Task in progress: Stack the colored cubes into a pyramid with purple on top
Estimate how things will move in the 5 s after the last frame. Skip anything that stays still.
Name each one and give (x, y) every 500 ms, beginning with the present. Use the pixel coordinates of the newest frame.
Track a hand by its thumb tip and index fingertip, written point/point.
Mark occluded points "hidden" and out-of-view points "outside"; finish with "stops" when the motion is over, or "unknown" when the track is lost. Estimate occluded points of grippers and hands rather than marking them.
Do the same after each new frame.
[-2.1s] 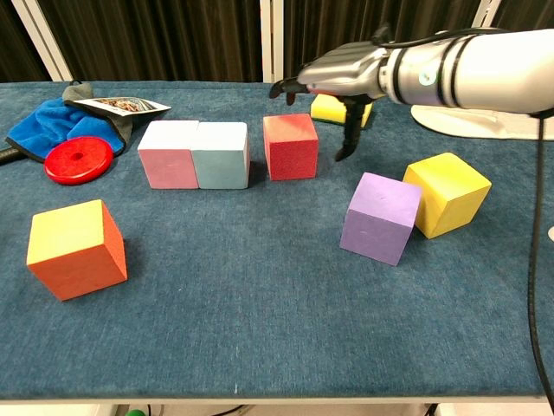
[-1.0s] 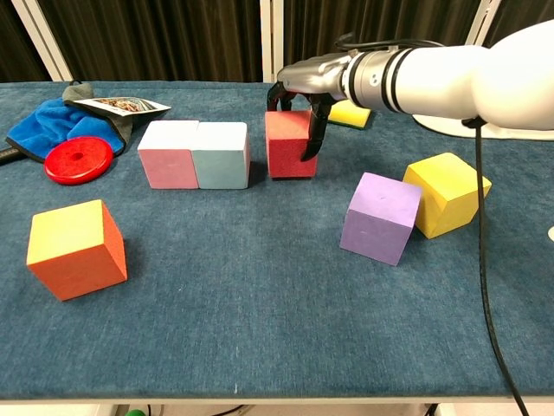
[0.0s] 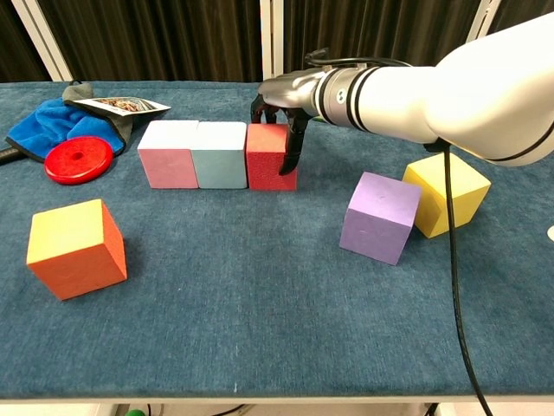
red cube: (272, 156) (267, 155) (263, 157) (262, 157) (262, 157) (262, 157) (260, 158) stops
light blue cube: (220, 155) (216, 155) (211, 157) (209, 158) stops
pink cube: (171, 154) (167, 155) (161, 156) (159, 157) stops
right robot hand: (282, 172)/(255, 127) (278, 172)/(250, 125) (274, 173)/(246, 126) (273, 177)/(238, 120) (307, 154)/(263, 84) (313, 146)/(271, 78) (292, 158)/(252, 92) (288, 160)/(247, 93) (339, 130)/(297, 62) (447, 83)/(418, 13) (498, 82)/(476, 8)

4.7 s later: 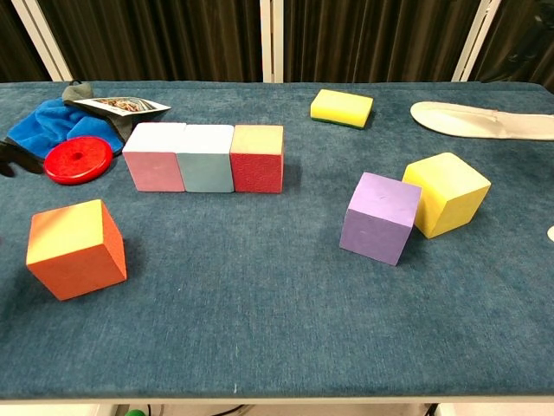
orange cube: (77, 249) (77, 249) (77, 248) (71, 221) (86, 142) (135, 84) (159, 98) (170, 107) (178, 110) (178, 110) (172, 107)
right robot hand: (483, 80)/(467, 9) (507, 83)/(481, 7) (508, 89)/(481, 11) (509, 92)/(480, 14) outside outside outside outside outside outside outside
left robot hand: (0, 241)/(42, 171) (49, 270)/(109, 187) (54, 271)/(106, 194) (52, 244)/(98, 172) (65, 158)/(112, 94) (113, 94)/(161, 41) (137, 107)/(186, 60) (149, 116)/(198, 70) (158, 119)/(208, 74) (158, 119)/(207, 75) (153, 116)/(201, 71)

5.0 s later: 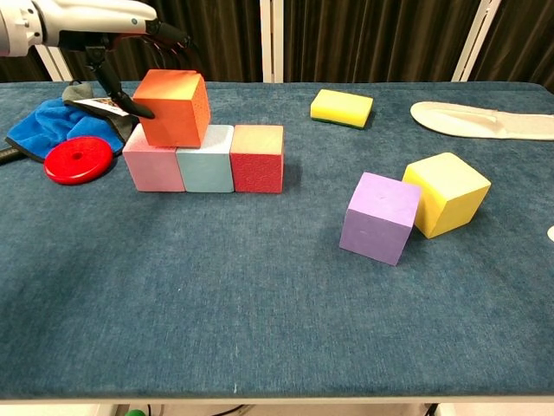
yellow cube: (445, 194) (445, 194) (445, 194) (445, 194) (445, 194) (445, 194) (445, 194) (445, 194) (445, 194) (444, 194) (437, 166)
right robot hand: outside outside outside outside outside outside outside (524, 210)/(476, 145) (479, 215)/(424, 157) (471, 213)/(415, 161) (461, 185)/(416, 130)
left robot hand: (153, 116)/(201, 71) (153, 120)/(200, 74) (151, 120)/(199, 75) (153, 122)/(200, 76) (155, 125)/(202, 78) (147, 101)/(190, 48) (101, 84)/(141, 21) (30, 85)/(68, 10) (12, 94)/(50, 17) (2, 98)/(42, 21) (0, 97)/(38, 20)

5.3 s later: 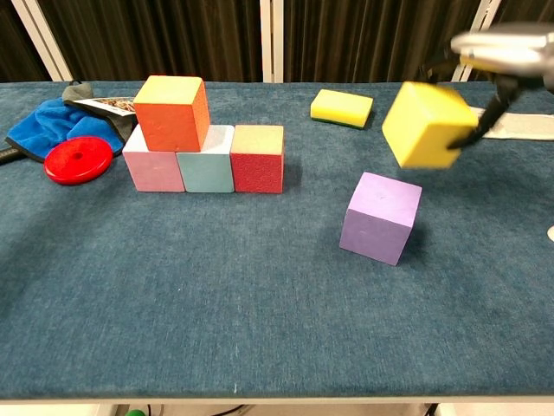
yellow cube: (429, 125) (354, 85) (274, 93) (249, 104) (244, 111) (242, 114) (239, 114) (234, 110) (225, 112) stops
right robot hand: (449, 146)/(422, 83) (370, 107)/(352, 47) (288, 113)/(273, 56) (260, 123)/(246, 65) (256, 130)/(240, 71) (259, 132)/(243, 73) (262, 131)/(247, 70) (257, 126)/(243, 68) (250, 128)/(236, 68) stops

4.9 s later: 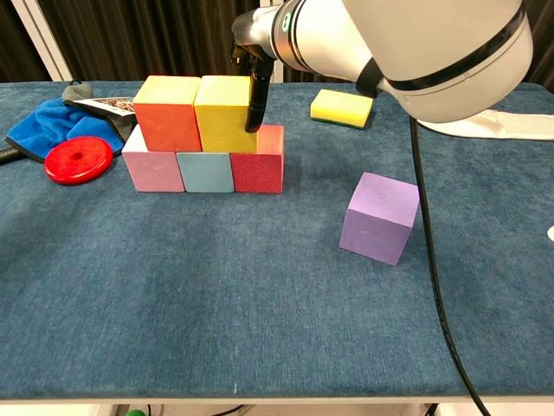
orange cube: (171, 114) (169, 114) (171, 114) (171, 114) (171, 114) (168, 114) (158, 114) stops
yellow cube: (227, 114) (226, 115) (227, 114) (227, 114) (227, 114) (224, 113) (215, 113) stops
right robot hand: (250, 131)/(236, 69) (253, 131)/(236, 69) (269, 125)/(248, 66) (295, 119)/(274, 60) (308, 126)/(289, 69) (293, 143)/(276, 90) (284, 141)/(264, 84) (322, 130)/(294, 59) (420, 159)/(354, 93) (460, 202)/(373, 149) (435, 211)/(356, 173)

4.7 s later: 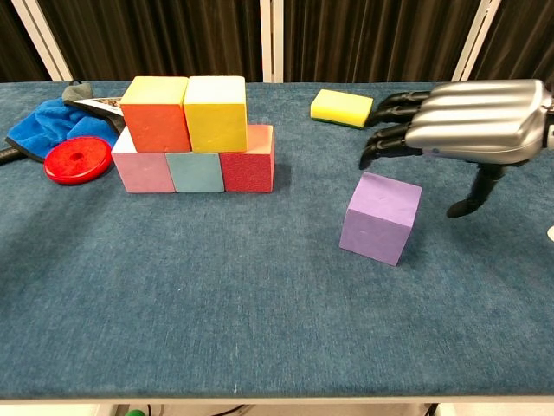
purple cube: (381, 218) (379, 212) (356, 148) (293, 38) (205, 21) (182, 47) (178, 56) (175, 59) (172, 51) (177, 34) (181, 38)
right robot hand: (449, 214)/(362, 167) (426, 210)/(353, 178) (390, 152)/(328, 119) (324, 46)/(270, 13) (228, 24)/(191, 0) (204, 51)/(170, 8) (209, 55)/(165, 8) (215, 61)/(159, 12) (214, 62)/(150, 13) (213, 50)/(154, 3) (213, 58)/(159, 7)

